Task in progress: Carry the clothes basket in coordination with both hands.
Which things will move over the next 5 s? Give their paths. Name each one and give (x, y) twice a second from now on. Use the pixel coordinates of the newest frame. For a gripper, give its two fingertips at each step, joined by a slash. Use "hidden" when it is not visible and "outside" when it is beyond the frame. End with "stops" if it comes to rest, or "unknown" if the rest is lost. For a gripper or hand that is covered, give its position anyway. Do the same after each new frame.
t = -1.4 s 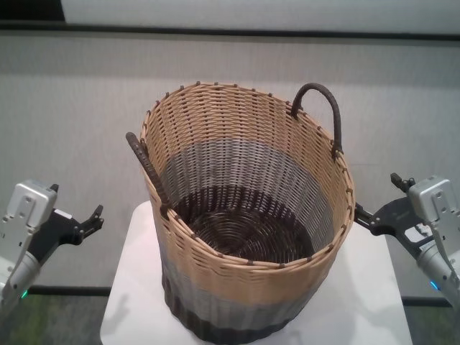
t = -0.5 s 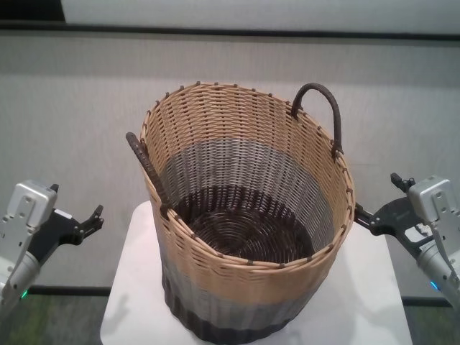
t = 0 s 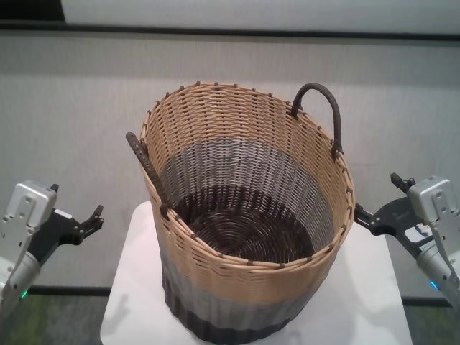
robot's right gripper: (348, 199)/(387, 179) (350, 198)/(390, 177) (368, 185)/(409, 164) (375, 156)/(417, 138) (349, 137)/(388, 122) (326, 126)/(364, 110) (318, 120)/(354, 106) (317, 121)/(353, 109) (317, 123)/(352, 113) (315, 123)/(349, 113) (314, 123)/(348, 113)

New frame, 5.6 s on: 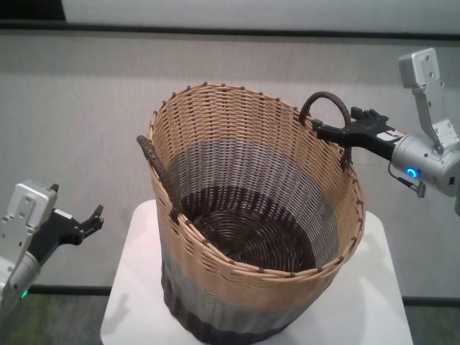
robot's left gripper: (58, 178)/(100, 199) (54, 173)/(97, 193) (47, 161)/(90, 176) (55, 151)/(98, 167) (72, 143)/(113, 160) (97, 141)/(137, 157) (114, 142)/(154, 159) (123, 141)/(163, 158) (131, 135)/(170, 153) stops

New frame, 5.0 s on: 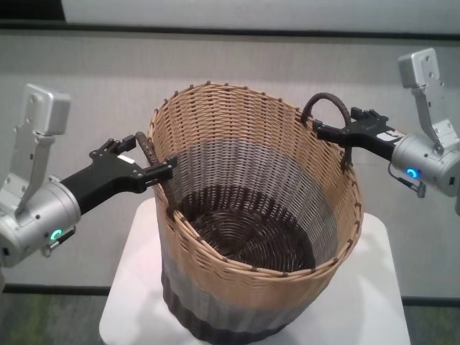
wicker clothes basket: (249, 211) (247, 209) (244, 209) (242, 208) (242, 208) (242, 208) (242, 208) (242, 208) (240, 207) stops
robot's left gripper: (130, 134)/(170, 152) (130, 129)/(171, 148) (134, 128)/(175, 146) (128, 125)/(170, 144) (126, 125)/(168, 143) (126, 125)/(168, 144) (127, 125)/(168, 144) (130, 127)/(165, 142) (138, 130)/(157, 139) (143, 134)/(149, 137) (144, 136)/(146, 136)
robot's right gripper: (314, 124)/(348, 113) (314, 124)/(348, 113) (314, 124)/(348, 113) (314, 124)/(348, 113) (314, 124)/(348, 113) (314, 124)/(348, 113) (314, 124)/(348, 113) (315, 123)/(346, 114) (320, 121)/(341, 115) (327, 120)/(336, 117) (331, 120)/(334, 119)

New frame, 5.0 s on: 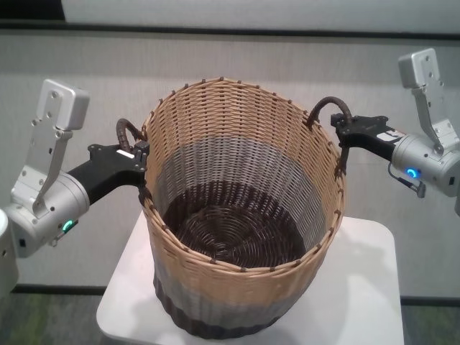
wicker clothes basket: (237, 206) (237, 206) (236, 203) (231, 187) (235, 163) (233, 171) stops
robot's left gripper: (144, 136)/(146, 136) (144, 136)/(146, 136) (143, 130)/(144, 130) (142, 100)/(143, 101) (150, 79)/(152, 79) stops
robot's right gripper: (331, 120)/(334, 119) (332, 120)/(334, 119) (332, 117)/(333, 116) (333, 97)/(335, 96) (333, 79)/(335, 78) (327, 82)/(329, 81) stops

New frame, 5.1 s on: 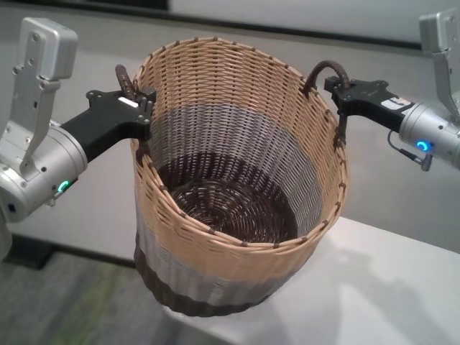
wicker clothes basket: (233, 174) (235, 176) (235, 176) (235, 176) (235, 176) (235, 176) (235, 176) (234, 177) (228, 182) (215, 199) (208, 209)
robot's left gripper: (151, 80)/(152, 80) (151, 80)/(152, 80) (151, 80)/(152, 81) (151, 80)/(152, 81) (151, 80)/(152, 81) (151, 80)/(152, 81) (151, 80)/(152, 81) (150, 80)/(151, 80) (141, 86)/(142, 87) (133, 105)/(134, 106) (134, 120)/(135, 120)
robot's right gripper: (326, 83)/(327, 82) (326, 83)/(327, 82) (326, 83)/(327, 82) (326, 83)/(327, 82) (326, 83)/(327, 82) (326, 83)/(327, 82) (326, 83)/(327, 82) (325, 83)/(326, 83) (309, 89)/(311, 89) (291, 105)/(292, 105) (280, 119)/(282, 118)

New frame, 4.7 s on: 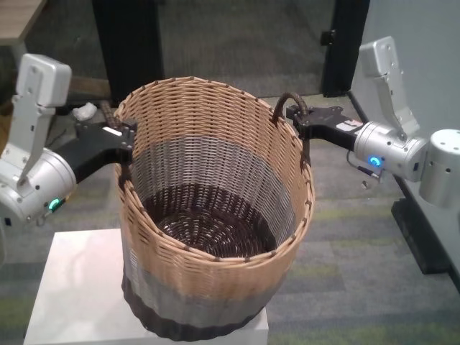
wicker clothes basket: (209, 206) (207, 211) (205, 216) (203, 221) (202, 224) (204, 224) stops
robot's left gripper: (133, 112)/(134, 113) (134, 124)/(135, 125) (132, 136)/(133, 137) (133, 146)/(134, 146) (136, 152)/(138, 153) (140, 156)/(141, 157) (139, 156)/(141, 156) (139, 155)/(140, 156) (138, 154)/(142, 156) (135, 150)/(149, 158) (128, 145)/(156, 162)
robot's right gripper: (286, 111)/(287, 111) (277, 122)/(278, 122) (270, 129)/(271, 128) (267, 132)/(268, 132) (263, 137)/(265, 137) (263, 138)/(264, 138) (263, 138)/(264, 137) (263, 138)/(264, 137) (262, 138)/(264, 137) (258, 139)/(266, 135) (252, 141)/(270, 132)

